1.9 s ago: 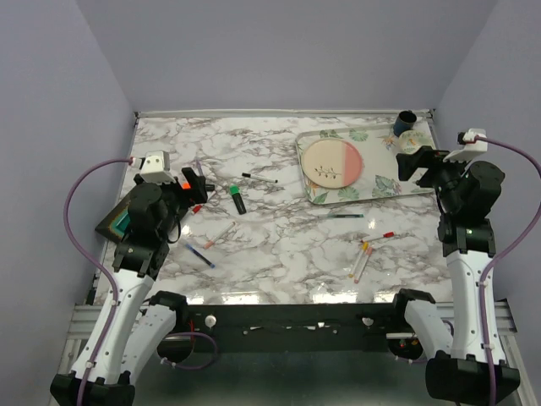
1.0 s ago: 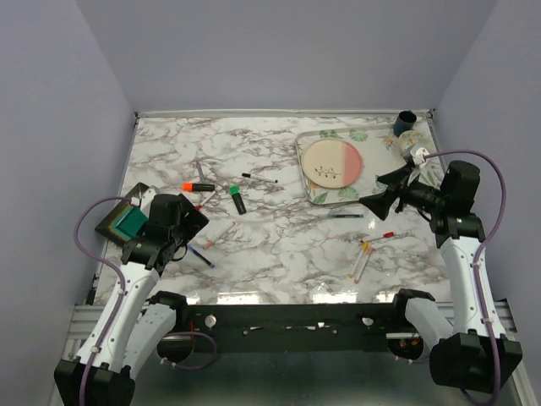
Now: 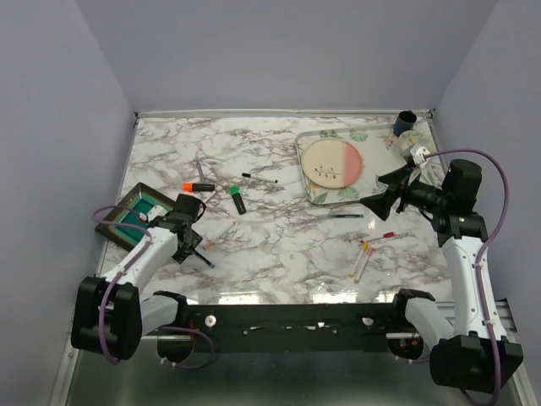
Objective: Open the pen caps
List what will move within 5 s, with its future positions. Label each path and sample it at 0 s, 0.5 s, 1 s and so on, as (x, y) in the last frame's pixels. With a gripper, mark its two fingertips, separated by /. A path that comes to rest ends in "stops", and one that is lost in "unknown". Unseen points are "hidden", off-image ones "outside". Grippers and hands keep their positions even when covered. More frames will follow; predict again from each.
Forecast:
blue pen: (200, 255) (194, 259) (196, 254) (203, 238) (264, 226) (301, 218) (311, 217) (311, 221) (310, 221) (310, 221) (314, 219)
robot's left gripper: (183, 255)/(192, 245) (179, 250)/(185, 243) (181, 242)/(182, 242) (190, 223)/(191, 222) (264, 200)/(265, 199) (297, 193)/(298, 192) (302, 191)/(310, 188) (302, 195)/(308, 194) (304, 196)/(306, 196) (245, 143)/(245, 143) (241, 179)/(241, 179)
robot's right gripper: (362, 198)/(378, 179) (362, 198)/(379, 179) (362, 199)/(379, 179) (356, 203)/(369, 182) (313, 232)/(316, 212) (302, 220)/(310, 211) (305, 216)/(305, 216) (304, 224)/(304, 224) (306, 225)/(306, 225) (304, 228)/(304, 228) (312, 222)/(312, 222)

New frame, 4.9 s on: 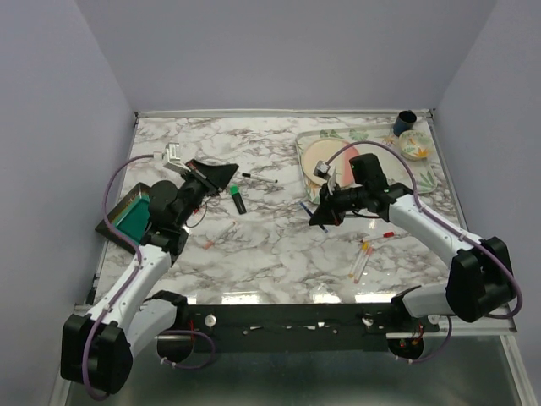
blue pen: (314, 217) (319, 228) stops
green pen: (345, 216) (345, 216) (345, 216) (345, 216) (345, 216) (345, 216) (345, 216) (345, 216) (346, 218) (346, 221) (326, 223)
robot's left gripper: (236, 164)/(237, 164) (252, 240)/(252, 240) (247, 245)/(248, 245) (240, 244)/(250, 244) (234, 235)/(254, 234) (228, 234)/(252, 235) (226, 236)/(248, 236) (225, 236)/(247, 236) (230, 237)/(249, 235) (249, 240)/(264, 235) (272, 215)/(284, 205)
robot's right gripper: (310, 221)/(310, 221) (318, 232)/(318, 232) (321, 233)/(323, 231) (321, 234)/(325, 228) (325, 227)/(332, 210) (347, 234)/(345, 212) (342, 218)/(340, 205) (344, 218)/(343, 211) (343, 216)/(343, 215) (345, 219)/(345, 219) (323, 220)/(323, 220)

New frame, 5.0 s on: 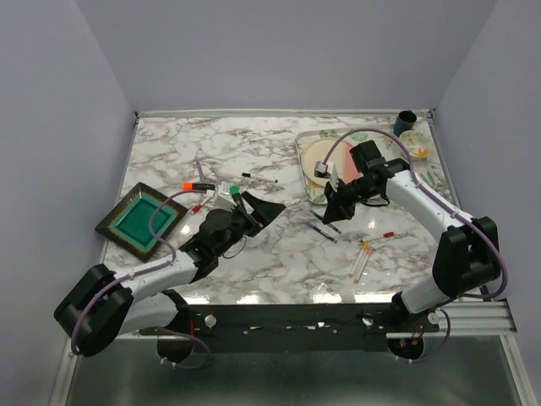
green pen: (326, 223) (323, 225) (324, 226) (328, 226) (325, 232) (330, 232) stops
robot's left gripper: (272, 215)/(284, 205) (303, 205)/(311, 199) (311, 205)/(311, 205) (317, 205)/(317, 204) (244, 169)/(245, 169) (235, 213)/(236, 212) (231, 239)/(232, 239) (233, 247)/(233, 246) (232, 247)/(239, 246) (226, 238)/(246, 234) (217, 228)/(241, 225)
robot's right gripper: (323, 220)/(323, 220) (319, 223)/(319, 223) (318, 223)/(319, 222) (314, 224)/(314, 223) (307, 237)/(307, 237) (316, 230)/(316, 230) (323, 230)/(323, 229) (322, 233)/(325, 229) (321, 234)/(326, 227) (325, 224)/(329, 215) (370, 236)/(370, 220)

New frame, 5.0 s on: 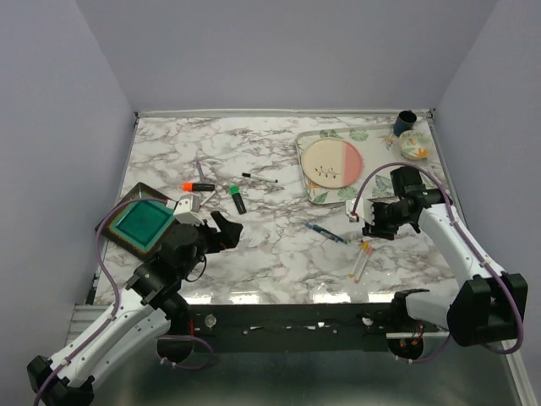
white marker with red tip: (375, 238) (375, 237) (373, 230) (369, 219) (359, 193) (359, 193) (359, 192) (358, 191) (353, 189) (349, 187) (344, 215)
red marker cap: hidden hidden hidden (381, 224) (363, 207) (358, 208) hidden hidden hidden (344, 202) (344, 203)
robot's left gripper: (217, 228)/(241, 225) (217, 229)/(240, 225) (217, 229)/(241, 225) (236, 227)/(256, 227) (293, 217)/(310, 221) (347, 213)/(363, 217) (351, 210)/(361, 213) (358, 210)/(359, 211) (348, 208)/(349, 208) (349, 208)/(349, 208) (346, 212)/(347, 212)
robot's right gripper: (370, 236)/(370, 220) (376, 242)/(373, 230) (375, 236)/(374, 236) (367, 218)/(367, 218) (359, 192)/(359, 192) (359, 194)/(359, 194) (358, 193)/(358, 193) (359, 191)/(359, 191) (351, 186)/(351, 186) stops

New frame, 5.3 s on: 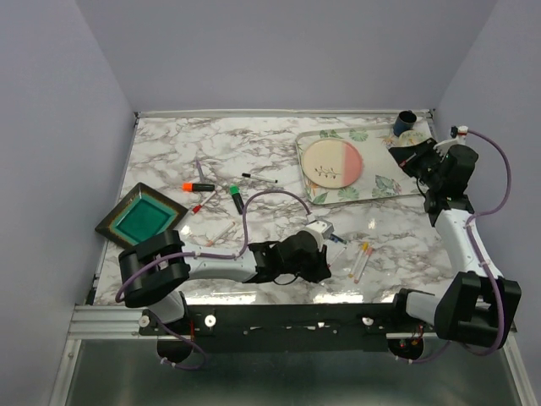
white marker with red tip: (336, 256) (322, 249) (319, 245) (324, 250) hidden hidden hidden (329, 230) stops
red marker cap: hidden (312, 259) (307, 255) (309, 259) (295, 260) (266, 253) hidden hidden hidden (233, 255) hidden
robot's left gripper: (329, 272)/(330, 273) (311, 262)/(312, 262) (312, 261)/(313, 262) (314, 266)/(315, 267) (299, 276)/(300, 277) (257, 257)/(258, 257) (236, 249)/(237, 249) (233, 251)/(235, 251) (229, 252)/(240, 249) (227, 242)/(249, 237) (230, 242)/(250, 239)
robot's right gripper: (392, 149)/(392, 149) (364, 170)/(364, 169) (335, 244)/(329, 222) (320, 252)/(318, 249) (351, 213)/(351, 213) (340, 220)/(340, 220) (333, 220)/(334, 219) (331, 226)/(334, 223) (332, 215)/(335, 209) (352, 254)/(347, 239) (356, 262)/(352, 253)

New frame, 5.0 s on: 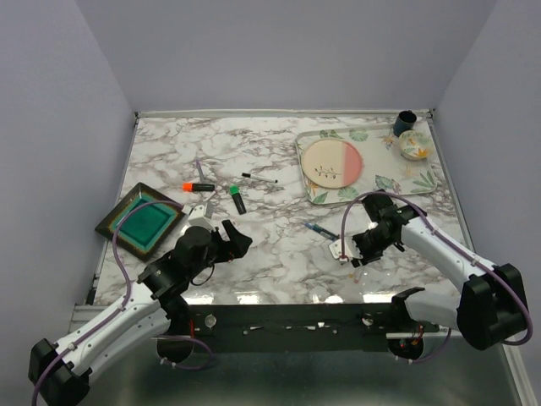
white marker with yellow tip: (358, 261) (358, 261) hidden hidden (350, 197) (355, 186) (355, 186) (357, 179) (360, 162) (364, 144) (366, 141)
robot's left gripper: (230, 242)/(250, 239) (229, 247)/(250, 244) (229, 247)/(250, 244) (247, 239)/(264, 240) (290, 218)/(306, 224) (333, 203)/(349, 206) (347, 204)/(353, 205) (352, 206)/(354, 207) (353, 207)/(354, 207) (344, 228)/(345, 228) (301, 251)/(303, 252)
robot's right gripper: (356, 262)/(352, 253) (357, 264)/(352, 257) (355, 266)/(352, 263) (341, 241)/(340, 240) (350, 186)/(350, 185) (356, 181)/(356, 181) (355, 180)/(356, 180) (355, 181)/(356, 182) (350, 181)/(350, 181) (355, 157)/(355, 157) (359, 161)/(359, 161)

